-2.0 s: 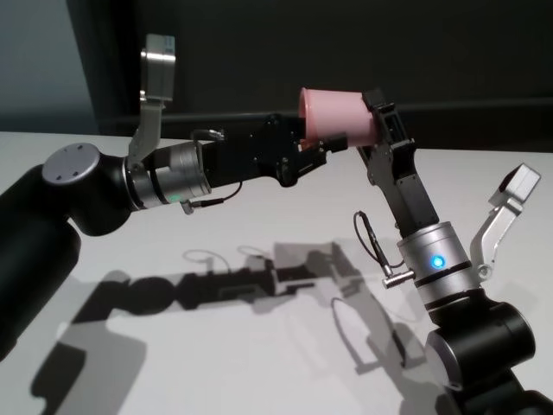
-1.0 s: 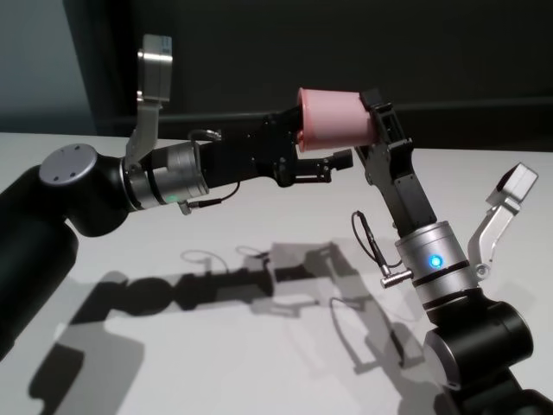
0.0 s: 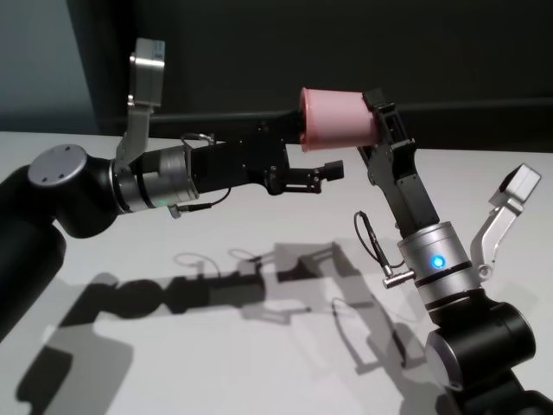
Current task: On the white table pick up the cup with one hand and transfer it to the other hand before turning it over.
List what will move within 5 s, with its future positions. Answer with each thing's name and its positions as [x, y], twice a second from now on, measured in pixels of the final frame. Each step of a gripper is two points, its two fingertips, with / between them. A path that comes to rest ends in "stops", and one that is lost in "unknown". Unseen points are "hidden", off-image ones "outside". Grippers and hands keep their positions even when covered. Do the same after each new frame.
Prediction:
pink plastic cup: [338, 119] [338, 119] [338, 119] [338, 119] [338, 119] [338, 119] [338, 119] [338, 119] [338, 119] [339, 124] [370, 129]
robot's left gripper: [328, 123]/[341, 168] [283, 134]/[298, 177] [229, 129]/[254, 166] [201, 129]/[236, 160] [194, 153]/[232, 180] [188, 177]/[226, 202] [188, 187]/[226, 212] stops
robot's right gripper: [368, 92]/[356, 117] [368, 92]/[356, 117] [368, 92]/[356, 117] [368, 92]/[356, 117] [368, 92]/[356, 117] [368, 92]/[356, 117] [368, 92]/[356, 117] [368, 92]/[356, 117] [368, 92]/[356, 117] [370, 97]/[361, 122] [397, 100]/[392, 125]

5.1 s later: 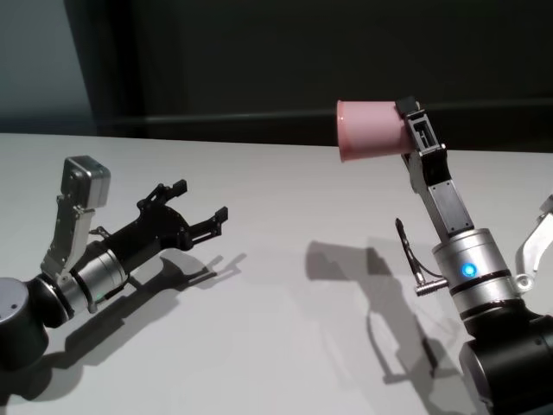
pink plastic cup: [376, 130] [435, 122] [436, 115] [378, 128] [364, 144] [350, 161] [343, 192] [334, 213] [325, 223] [320, 234] [320, 242]
robot's right gripper: [406, 100]/[402, 125] [459, 91]/[461, 117] [458, 82]/[471, 106] [393, 90]/[417, 109] [359, 103]/[388, 117] [342, 129]/[375, 137] [327, 163]/[362, 165] [313, 188]/[349, 183] [304, 201]/[338, 193] [299, 211]/[333, 202] [298, 219]/[332, 211]

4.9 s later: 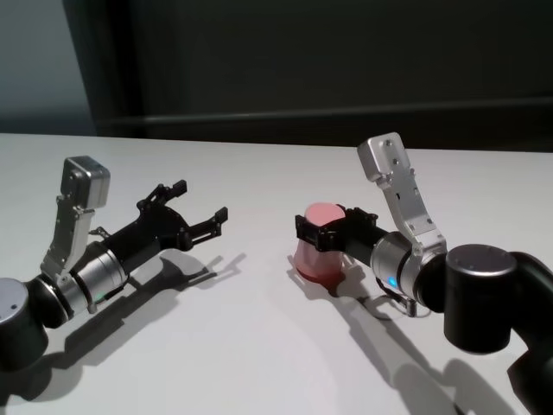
robot's right gripper: [299, 218]/[332, 209] [298, 222]/[332, 214] [297, 222]/[333, 213] [294, 223]/[336, 212] [292, 222]/[338, 211] [294, 209]/[340, 197] [306, 177]/[355, 165] [354, 159]/[406, 149] [400, 178]/[451, 172] [414, 203]/[464, 200] [420, 214]/[469, 211]

